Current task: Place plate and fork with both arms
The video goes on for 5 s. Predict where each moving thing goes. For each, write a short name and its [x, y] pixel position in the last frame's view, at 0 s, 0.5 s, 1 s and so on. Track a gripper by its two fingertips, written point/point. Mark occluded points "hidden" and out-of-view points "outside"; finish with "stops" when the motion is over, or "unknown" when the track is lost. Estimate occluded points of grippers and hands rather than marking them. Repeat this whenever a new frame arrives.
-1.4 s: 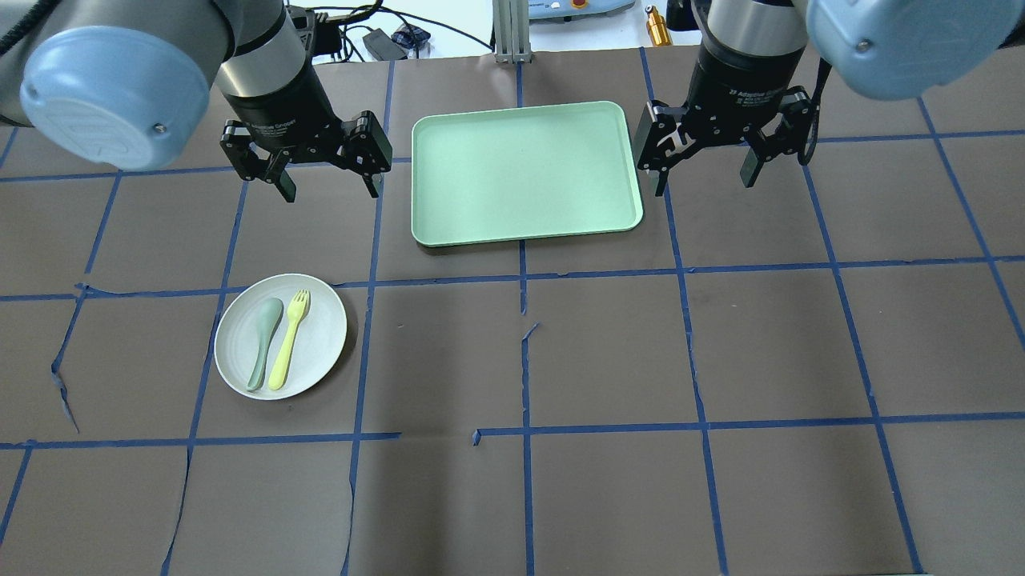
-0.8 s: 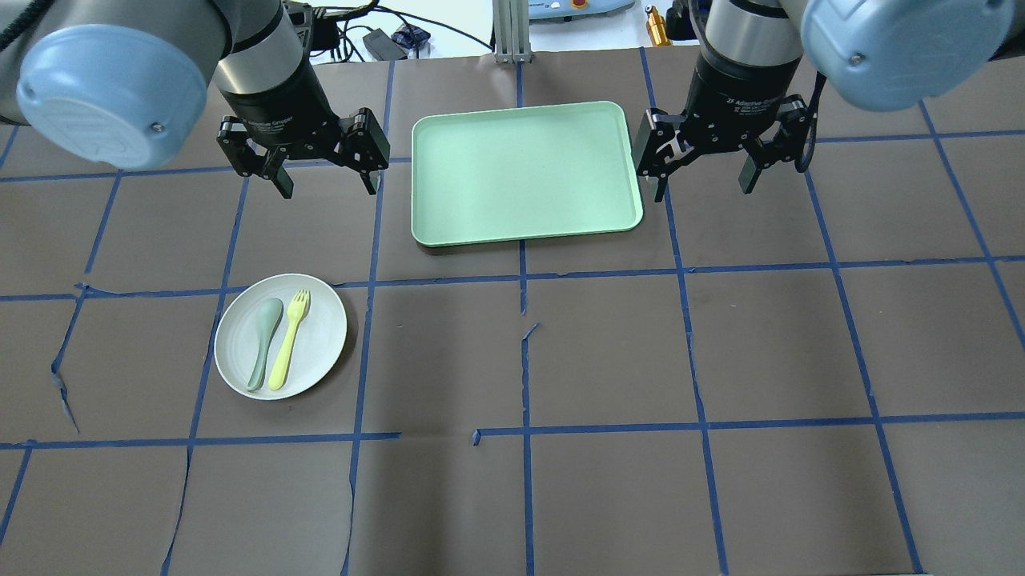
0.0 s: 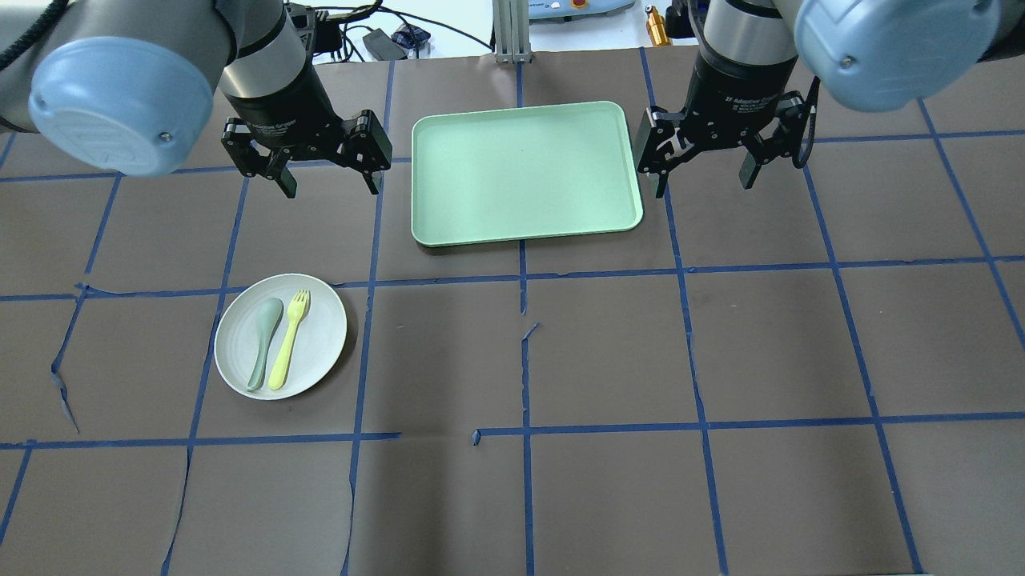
white plate: [280, 336] [280, 336] [280, 336] [280, 336] [280, 336] [280, 336] [280, 336] [280, 336] [276, 326] [272, 309] [337, 251]
yellow fork: [288, 339] [288, 339] [288, 339] [288, 339] [288, 339] [288, 339] [288, 339] [288, 339] [284, 329] [282, 312] [346, 254]
pale green spoon: [264, 341] [264, 341] [264, 341] [264, 341] [264, 341] [264, 341] [264, 341] [264, 341] [259, 330] [255, 312] [321, 256]
robot's left gripper: [298, 193]/[374, 189] [298, 194]/[374, 189] [299, 195]/[374, 191] [291, 191]/[368, 186] [235, 202]/[309, 193] [152, 269]/[217, 254] [160, 328]/[218, 312] [193, 356]/[240, 342] [212, 353]/[226, 349] [208, 322]/[213, 321] [220, 271]/[222, 269]

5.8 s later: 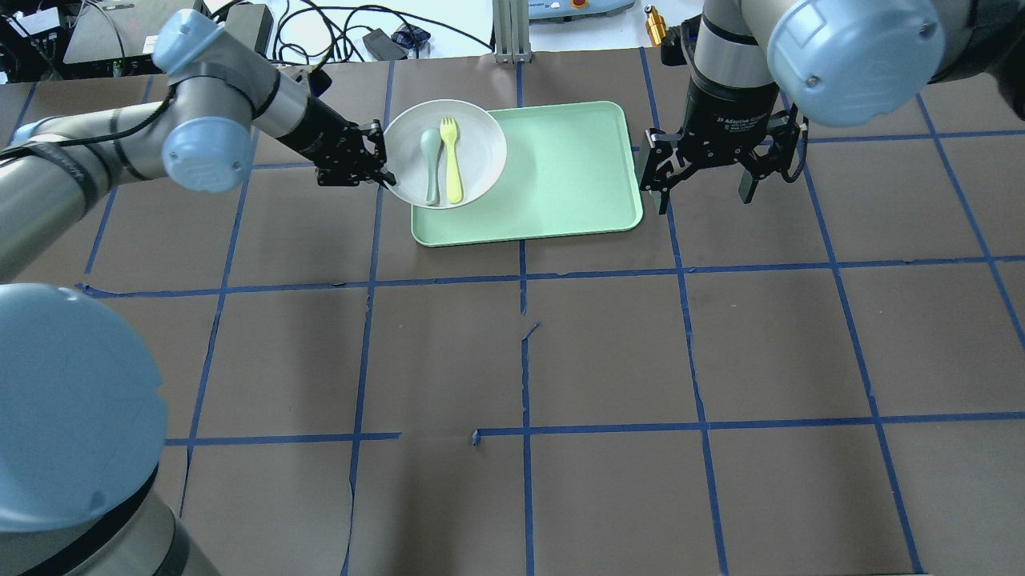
white plate: [444, 154] [510, 165] stops
yellow fork: [452, 158] [515, 172] [523, 176] [527, 178] stops
pale green spoon: [431, 163] [496, 175] stops
robot's left gripper: [393, 184]/[395, 183] [458, 188]/[461, 187] [469, 193]/[472, 191] [432, 168]/[463, 153] [297, 165]/[352, 165] [244, 174]/[302, 177] [245, 186]/[302, 188] stops
robot's right gripper: [664, 208]/[740, 198] [661, 210]/[737, 201] [660, 209]/[736, 201] [646, 176]/[718, 169] [597, 145]/[652, 143] [542, 152]/[580, 151] [525, 169]/[560, 169] [526, 178]/[556, 178] [523, 182]/[555, 183] [524, 184]/[552, 184] [535, 183]/[540, 183]

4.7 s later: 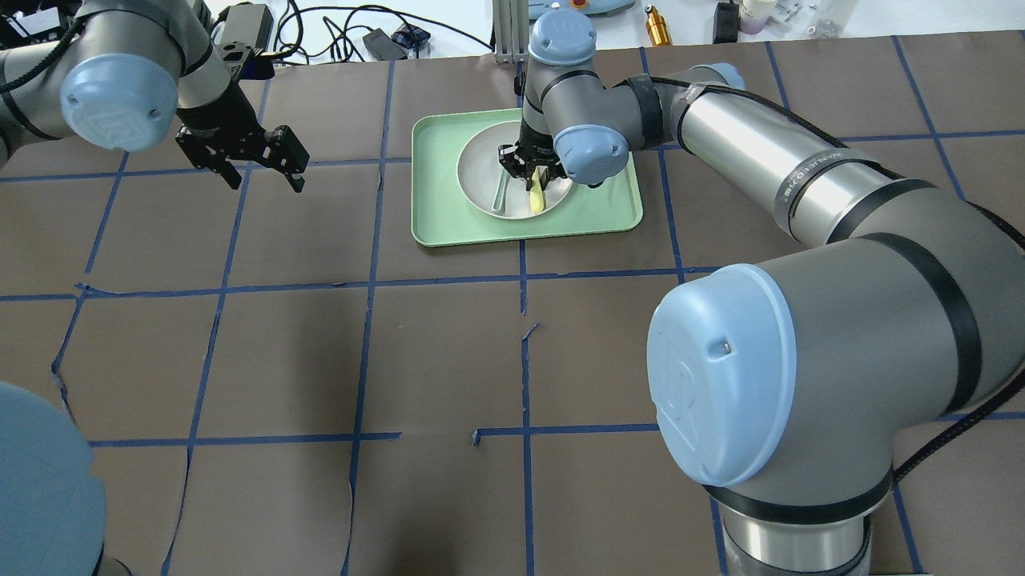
yellow fork: [533, 176] [539, 170] [562, 142] [595, 155] [613, 163] stops
robot's left gripper: [240, 185]/[299, 188] [240, 184]/[298, 187] [239, 182]/[297, 185] [240, 184]/[299, 186] [241, 184]/[300, 186] [254, 172]/[315, 176] [276, 190]/[345, 189] [258, 203]/[335, 201] [269, 206]/[348, 194] [280, 199]/[357, 187] [275, 190]/[352, 178]
robot's right gripper: [531, 184]/[544, 184] [535, 176]/[541, 176] [566, 143]/[572, 143] [608, 162]/[614, 162] [599, 164]/[632, 164] [599, 154]/[658, 153] [631, 163]/[703, 158] [645, 190]/[728, 183] [644, 203]/[726, 197] [648, 198]/[731, 191] [658, 191]/[741, 184]

